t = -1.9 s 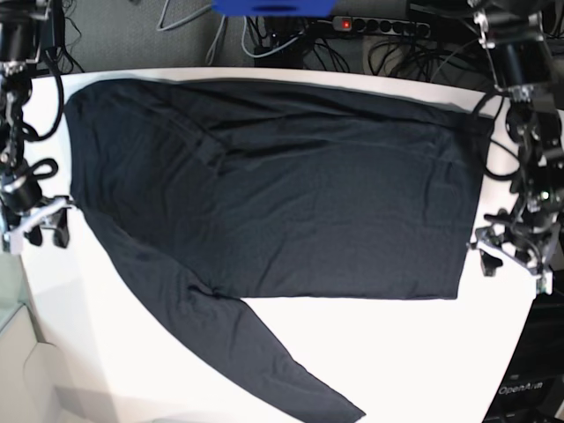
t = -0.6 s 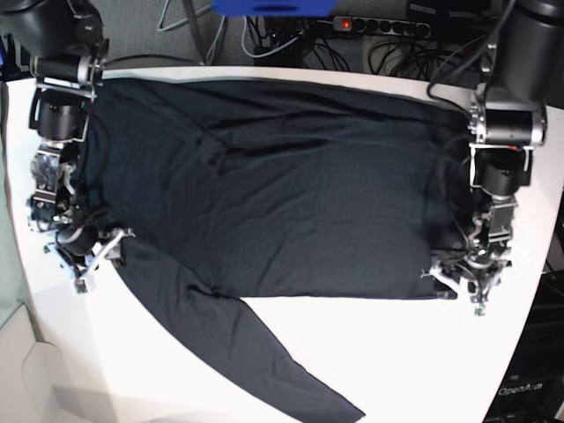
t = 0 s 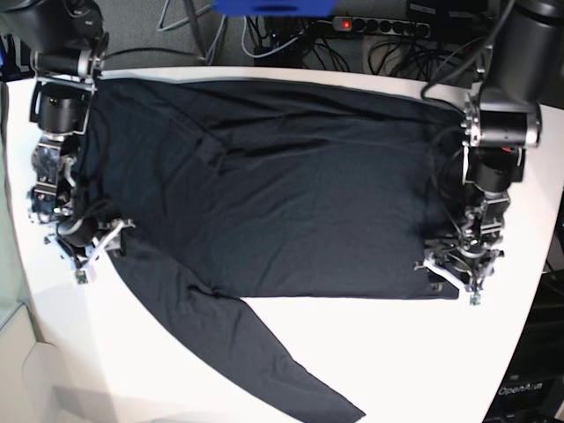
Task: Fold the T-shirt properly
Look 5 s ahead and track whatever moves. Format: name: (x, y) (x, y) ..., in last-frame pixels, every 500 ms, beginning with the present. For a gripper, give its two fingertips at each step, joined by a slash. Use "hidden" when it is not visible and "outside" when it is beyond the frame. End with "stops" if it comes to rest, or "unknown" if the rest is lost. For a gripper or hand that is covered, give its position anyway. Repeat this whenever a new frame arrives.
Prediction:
dark long-sleeved T-shirt: (271, 204) (271, 204) (272, 206) (272, 206) (272, 206) (272, 206) (273, 206) (274, 203) (276, 199) (276, 193) (274, 186)
robot's left gripper: (460, 281)/(435, 284) (461, 275)/(439, 278) (449, 276)/(447, 276) (448, 277)/(446, 277) (447, 276)/(445, 276) (446, 275)/(444, 275) (444, 273)/(442, 274) (442, 267)/(440, 267) (446, 257)/(444, 257) (456, 239)/(455, 240) (479, 230)/(478, 231)
robot's right gripper: (126, 254)/(103, 258) (125, 256)/(103, 259) (125, 256)/(103, 259) (129, 260)/(106, 264) (139, 254)/(117, 257) (128, 256)/(127, 256) (128, 261)/(126, 262) (132, 238)/(130, 239) (135, 210)/(133, 210) (135, 190)/(133, 191) (133, 174)/(132, 174)

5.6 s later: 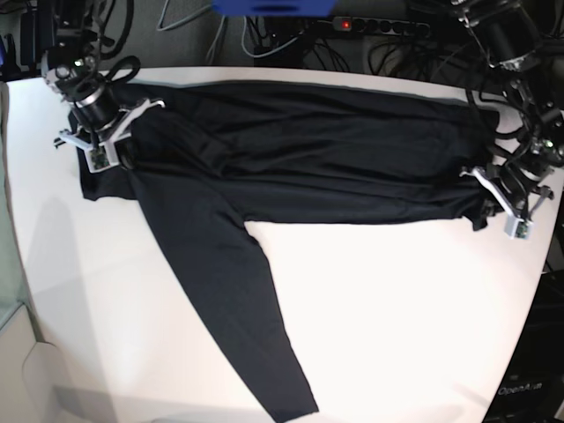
dark long-sleeved T-shirt: (271, 178) (272, 165) (270, 161) stops
robot's left gripper: (483, 209)/(481, 208) (519, 183)/(517, 183) (522, 175)/(520, 175) (499, 160)/(497, 159) (503, 156)/(501, 155) (513, 151)/(484, 149) (512, 151)/(483, 149) (507, 149)/(478, 147) stops
robot's right gripper: (137, 166)/(135, 167) (130, 152)/(128, 153) (84, 147)/(82, 148) (84, 146)/(81, 147) (85, 147)/(84, 148) (85, 154)/(78, 155) (105, 216)/(83, 222) (163, 288)/(145, 292) (193, 286)/(177, 286) (222, 274)/(206, 275) (214, 268)/(213, 268)

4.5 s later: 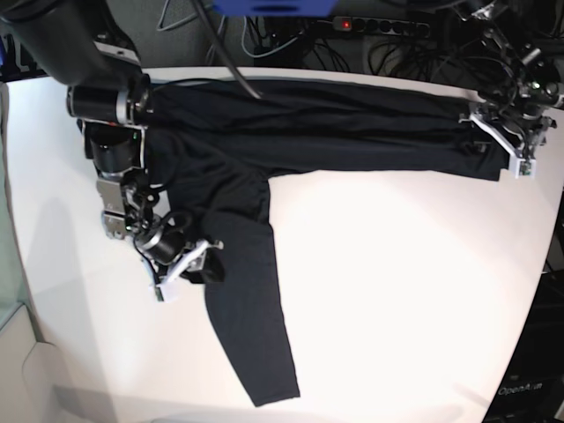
dark long-sleeved T-shirt: (271, 161) (270, 159) (274, 151) (279, 144) (281, 142) stops
robot's left gripper: (504, 147)/(476, 145) (504, 146)/(476, 145) (503, 149)/(474, 147) (505, 151)/(476, 149) (495, 155)/(466, 152) (497, 155)/(468, 152) (497, 154)/(468, 150) (498, 153)/(468, 150) (499, 154)/(470, 151) (507, 175)/(477, 172) (521, 176)/(491, 173)
robot's right gripper: (224, 273)/(208, 274) (212, 266)/(210, 266) (226, 265)/(225, 266) (309, 182)/(307, 184) (364, 144)/(363, 145) (386, 131)/(384, 133) (388, 132)/(387, 134) (384, 120)/(371, 141) (321, 187)/(305, 206) (281, 216)/(258, 237) (263, 215)/(240, 232)

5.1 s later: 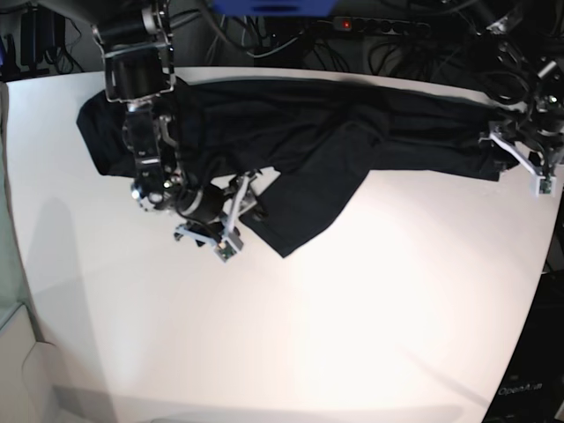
robot's left gripper: (525, 168)/(496, 166) (529, 165)/(500, 163) (530, 159)/(501, 158) (481, 243)/(450, 233) (331, 269)/(306, 243) (259, 207)/(240, 177) (261, 211)/(237, 186) (266, 218)/(239, 198) (268, 213)/(268, 213) (282, 253)/(282, 252) (355, 215)/(355, 215)
robot's right gripper: (264, 215)/(242, 231) (270, 221)/(269, 222) (277, 222)/(275, 223) (253, 222)/(233, 236) (163, 207)/(138, 220) (165, 191)/(140, 203) (164, 191)/(139, 203) (164, 191)/(138, 203) (164, 194)/(138, 206) (165, 191)/(139, 203) (162, 196)/(137, 208)

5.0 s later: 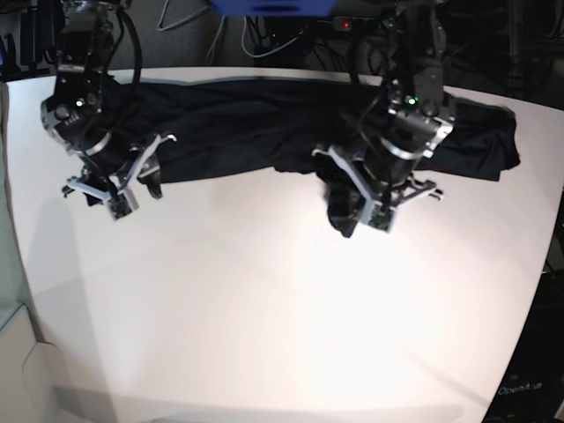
dark long-sleeved T-shirt: (287, 133) (288, 130) (288, 130) (288, 130) (288, 130) (288, 130) (288, 130) (288, 130) (286, 131) (278, 132) (251, 131)
robot's left gripper: (355, 215)/(355, 215) (465, 161)/(464, 161) (496, 148)/(495, 147) (494, 143)/(493, 143) (496, 137)/(496, 137) (523, 129)/(491, 134) (522, 144)/(490, 150) (508, 143)/(478, 150) (481, 159)/(475, 160) (463, 176)/(456, 176) (385, 179)/(378, 176)
robot's right gripper: (162, 196)/(137, 208) (166, 201)/(141, 215) (166, 203)/(141, 217) (160, 200)/(136, 214) (170, 174)/(146, 187) (170, 175)/(146, 189) (171, 167)/(147, 180) (171, 167)/(146, 181) (170, 168)/(146, 181) (171, 169)/(147, 183) (160, 180)/(135, 194)

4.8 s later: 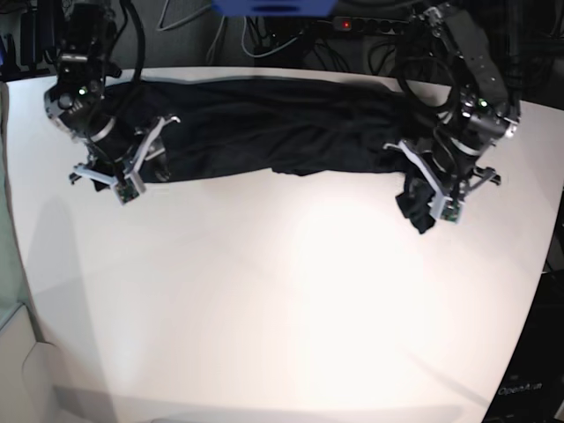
dark long-sleeved T-shirt: (261, 132) (235, 130) (225, 130) (221, 130) (220, 130) (220, 130) (220, 129) (219, 129) (219, 129) (227, 143) (236, 154)
robot's left gripper: (422, 196)/(414, 193) (327, 165)/(320, 160) (254, 162)/(248, 155) (240, 153)/(234, 146) (239, 167)/(216, 138) (318, 168)/(294, 146) (250, 152)/(250, 152) (201, 135)/(201, 135) (311, 136)/(310, 136) (313, 157)/(313, 157) (331, 164)/(331, 164)
robot's right gripper: (169, 176)/(145, 189) (125, 205)/(100, 216) (116, 204)/(91, 217) (114, 205)/(89, 217) (114, 205)/(89, 217) (111, 201)/(87, 213) (112, 193)/(88, 206) (112, 194)/(88, 206) (84, 197)/(56, 204) (91, 167)/(59, 169) (102, 148)/(72, 150)

